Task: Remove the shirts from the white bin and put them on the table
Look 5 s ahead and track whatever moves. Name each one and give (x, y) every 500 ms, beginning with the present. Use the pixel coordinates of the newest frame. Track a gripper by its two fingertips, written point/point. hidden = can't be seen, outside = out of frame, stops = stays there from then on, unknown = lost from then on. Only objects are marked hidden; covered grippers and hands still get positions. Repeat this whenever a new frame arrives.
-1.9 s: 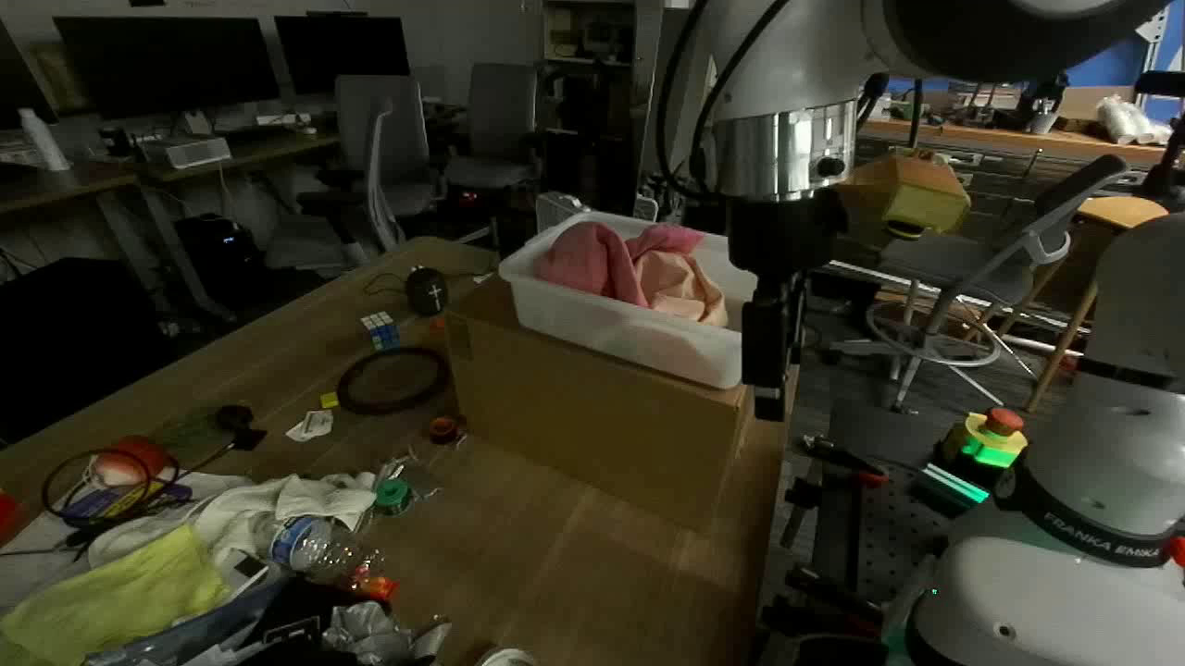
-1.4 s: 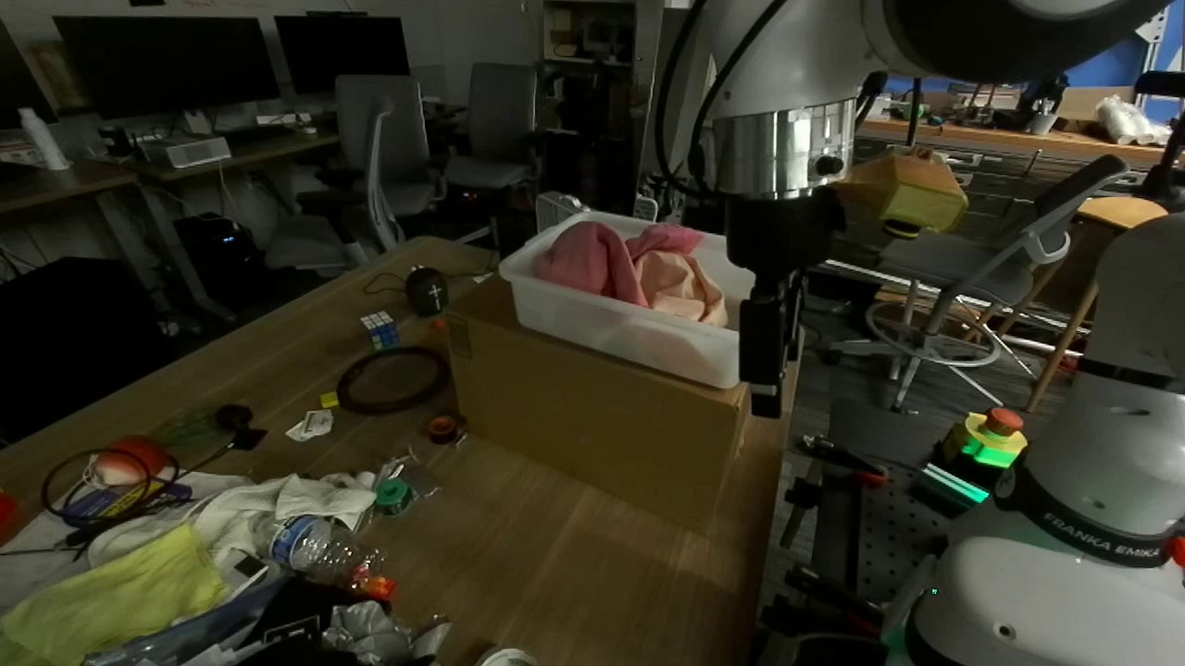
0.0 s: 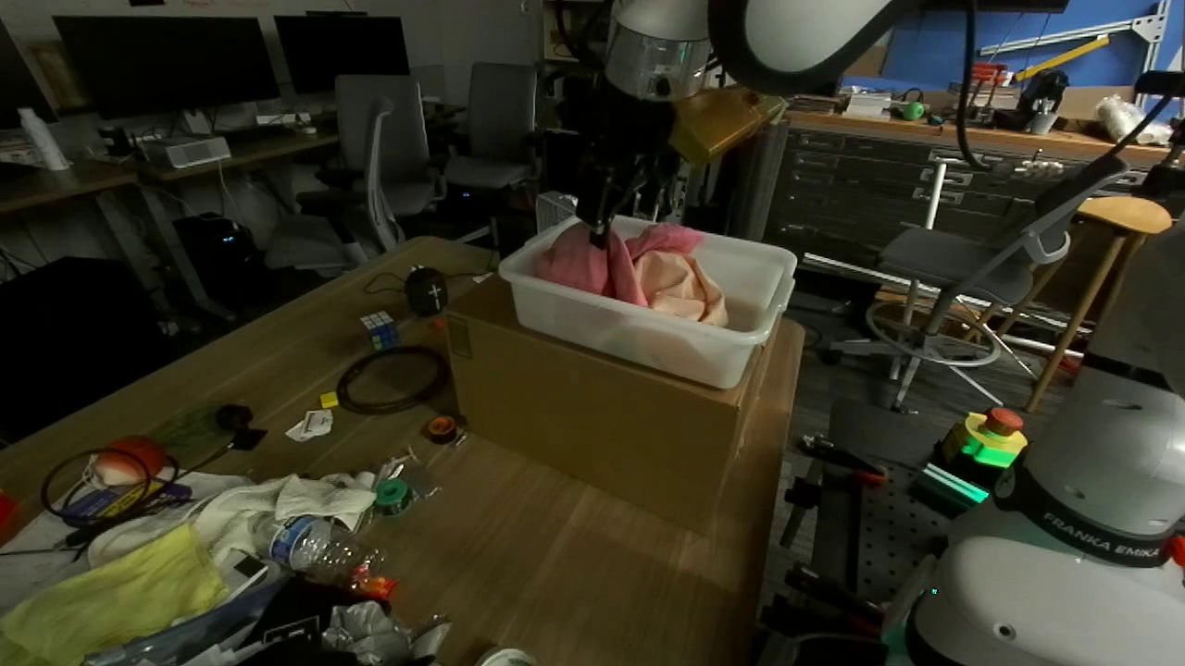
pink shirt: (607, 263) (607, 263) (608, 263) (608, 265) (609, 266) (609, 266) (606, 258) (588, 213) (574, 144) (598, 183) (560, 367)
gripper: (642, 212)/(599, 243) (649, 229)/(613, 265) (650, 232)/(623, 270) (618, 235)/(601, 275) (605, 249)/(594, 285) (601, 269)/(596, 281) (596, 260)/(594, 262) (594, 194)/(592, 195) (616, 60)/(612, 60) (648, 51)/(644, 51) (590, 248)/(588, 253)

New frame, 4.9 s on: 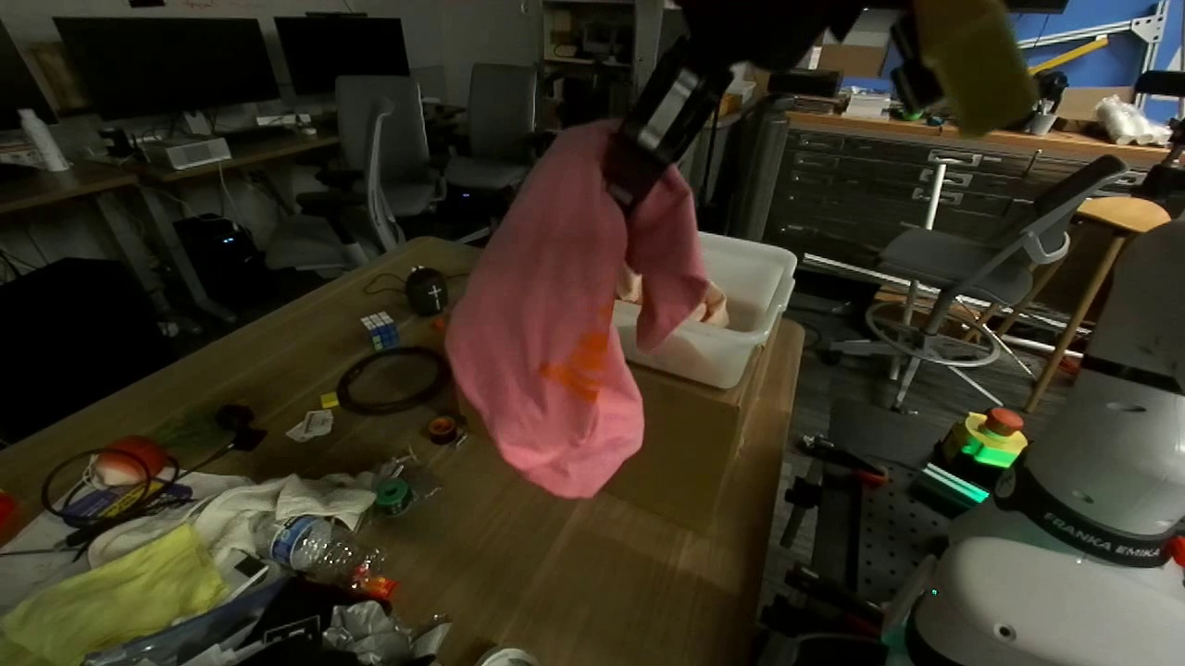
pink shirt: (568, 311) (538, 523) (527, 592) stops
gripper: (607, 210)/(604, 214) (564, 274)/(556, 295) (582, 234)/(560, 293) (628, 205)/(589, 249) (677, 224)/(633, 256) (707, 257)/(661, 283) (719, 277)/(672, 301) (698, 287)/(651, 309) (694, 290)/(647, 313) (688, 294)/(641, 315) (686, 302)/(641, 321)

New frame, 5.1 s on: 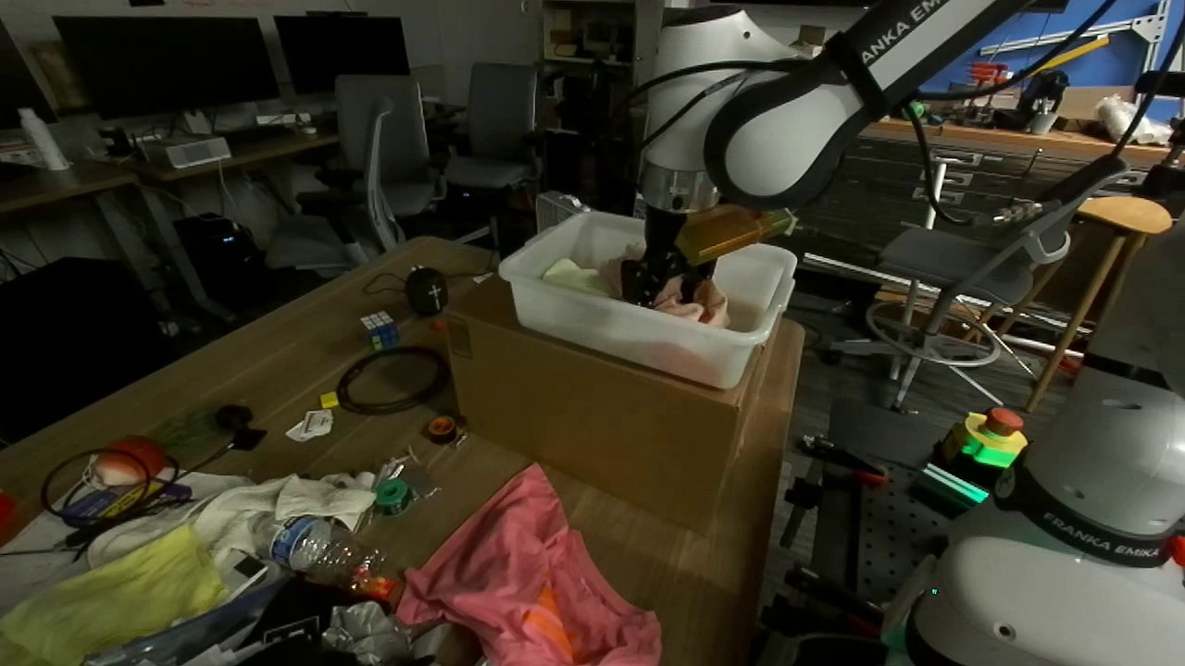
peach shirt: (670, 302) (670, 301) (667, 292) (641, 236) (611, 197) (594, 257) (572, 370) (537, 537) (514, 636) stops
gripper: (681, 306)/(644, 322) (666, 312)/(656, 316) (653, 266)/(648, 268) (643, 164)/(637, 163) (633, 79)/(626, 76) (587, 169)/(579, 170) (532, 304)/(525, 311) (511, 360)/(506, 370) (536, 307)/(512, 359) (577, 223)/(534, 270) (636, 178)/(589, 205)

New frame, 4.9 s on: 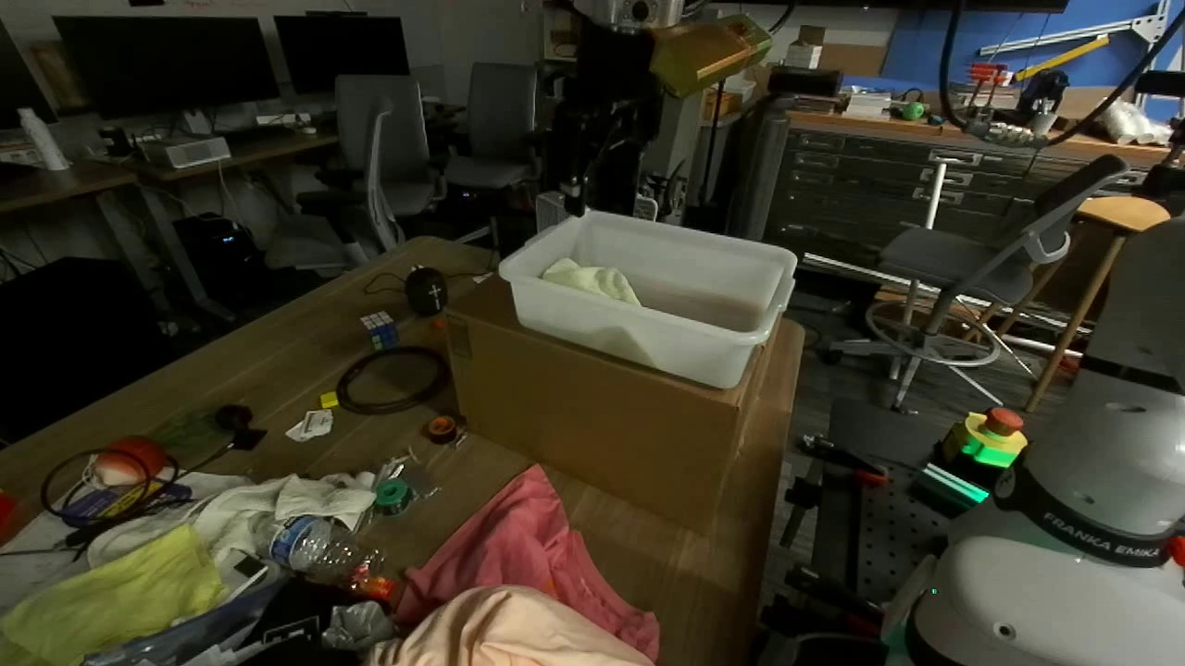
gripper: (622, 181)/(575, 210) (659, 197)/(611, 219) (659, 240)/(619, 264) (660, 248)/(635, 281) (640, 253)/(621, 287) (624, 270)/(606, 304) (613, 276)/(595, 310) (614, 274)/(594, 307) (617, 278)/(594, 309) (611, 295)/(593, 317) (598, 300)/(593, 306)

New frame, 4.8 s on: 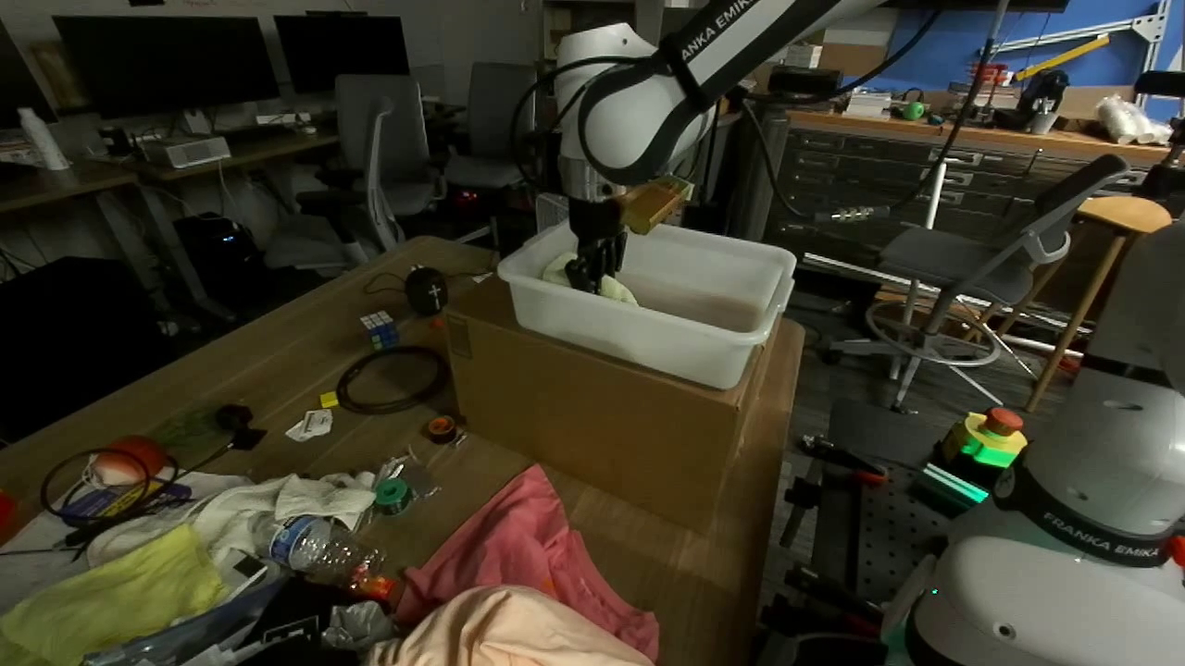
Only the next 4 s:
pale yellow cloth: (592, 302) (592, 286) (591, 271) (587, 270) (578, 297) (569, 324) (571, 415) (589, 590) (589, 590)
gripper: (603, 301)/(593, 312) (596, 296)/(591, 300) (594, 284)/(589, 287) (598, 239)/(591, 241) (576, 212)/(568, 214) (551, 271)/(544, 277) (566, 308)/(558, 339) (592, 273)/(585, 340) (627, 230)/(613, 287)

